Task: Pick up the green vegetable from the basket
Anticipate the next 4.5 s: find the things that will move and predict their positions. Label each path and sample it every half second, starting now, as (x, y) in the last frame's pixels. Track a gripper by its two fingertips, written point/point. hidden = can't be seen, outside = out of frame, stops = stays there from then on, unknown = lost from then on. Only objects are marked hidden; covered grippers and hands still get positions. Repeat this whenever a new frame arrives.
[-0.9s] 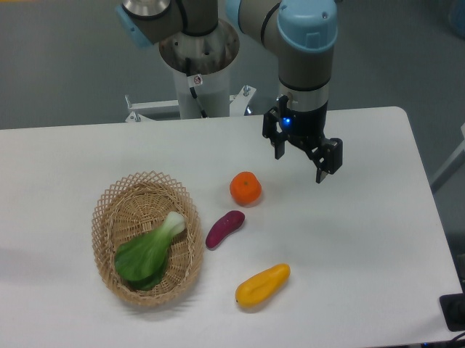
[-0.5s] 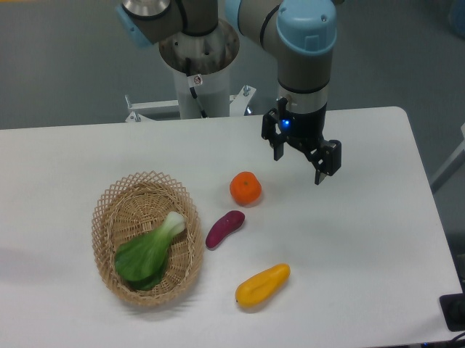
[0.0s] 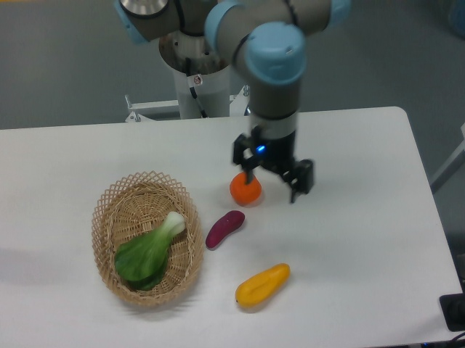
green bok choy: (147, 254) (147, 254) (147, 254) (147, 254) (147, 254) (147, 256) (154, 258) (193, 249) (273, 215) (299, 198)
gripper: (296, 198)/(255, 180) (213, 222)/(174, 208) (187, 237)/(155, 219) (183, 234)/(153, 215) (183, 236)/(154, 218) (175, 235)/(163, 228) (175, 237)/(164, 229) (220, 227)/(207, 219) (302, 194)/(288, 185) (329, 180)/(316, 170)

